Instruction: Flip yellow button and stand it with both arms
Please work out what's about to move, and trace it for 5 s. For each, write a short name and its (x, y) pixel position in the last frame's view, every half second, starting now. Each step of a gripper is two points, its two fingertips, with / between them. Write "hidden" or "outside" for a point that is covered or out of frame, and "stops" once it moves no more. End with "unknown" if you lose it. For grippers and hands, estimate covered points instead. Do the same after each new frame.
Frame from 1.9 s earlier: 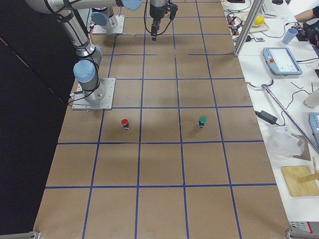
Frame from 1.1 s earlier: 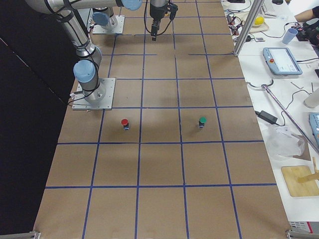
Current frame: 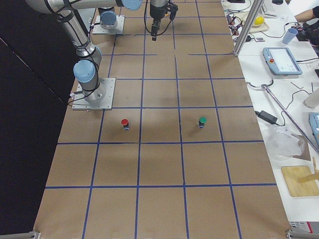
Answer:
robot's left gripper: outside (175, 2)/(165, 2) (172, 8)/(162, 8) (172, 9)/(162, 9) (172, 10)/(162, 10) (171, 10)/(164, 10) (171, 10)/(167, 10) (176, 13)/(172, 13) (179, 15)/(175, 16) (179, 18)/(175, 18) (179, 14)/(175, 14)
robot's right gripper: (158, 31)/(154, 41) (158, 31)/(154, 40) (158, 31)/(154, 40) (158, 31)/(154, 40) (158, 31)/(155, 41) (165, 35)/(160, 45) (169, 36)/(161, 45) (173, 29)/(162, 37) (179, 20)/(165, 26) (182, 18)/(168, 22) (183, 21)/(169, 24)

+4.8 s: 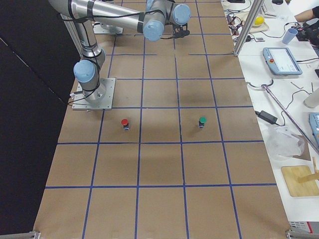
robot's left gripper: (180, 15)/(176, 16) (177, 11)/(172, 11) (175, 7)/(170, 7) (174, 4)/(169, 4) (174, 3)/(169, 3) (174, 3)/(169, 4) (174, 3)/(169, 3) (175, 3)/(169, 3) (175, 3)/(169, 4) (177, 5)/(163, 4) (182, 11)/(168, 10)
robot's right gripper: (183, 20)/(169, 23) (184, 20)/(170, 24) (187, 14)/(172, 18) (184, 8)/(170, 12) (181, 2)/(167, 8) (180, 1)/(166, 7) (179, 2)/(167, 7) (176, 3)/(170, 6) (176, 3)/(170, 6) (177, 4)/(171, 6) (182, 11)/(176, 14)

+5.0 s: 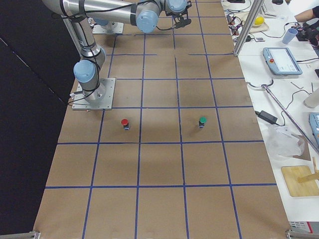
yellow push button: hidden hidden (175, 48) (172, 69) (171, 84) (171, 99) (171, 108) (170, 116) (169, 118) stops
robot's left gripper: (181, 11)/(167, 10) (186, 19)/(173, 19) (182, 19)/(171, 20) (182, 6)/(173, 9) outside/(170, 3) outside/(175, 4) outside outside stops
robot's right gripper: (182, 11)/(176, 13) (181, 29)/(175, 32) (178, 49)/(172, 52) (175, 67)/(170, 69) (173, 86)/(168, 89) (174, 99)/(167, 101) (174, 112)/(168, 113) (173, 118)/(167, 119) stops

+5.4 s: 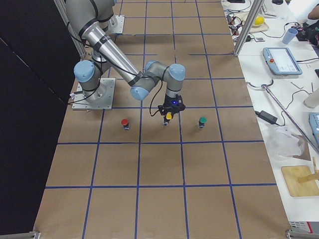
robot's right gripper: (171, 118)/(165, 119) (171, 119)/(164, 119) (171, 119)/(164, 119) (171, 118)/(162, 119) (168, 114)/(157, 115) (176, 108)/(161, 111) (181, 88)/(169, 93) (181, 62)/(172, 72) (167, 39)/(164, 49) (157, 35)/(155, 45) (157, 34)/(156, 44)

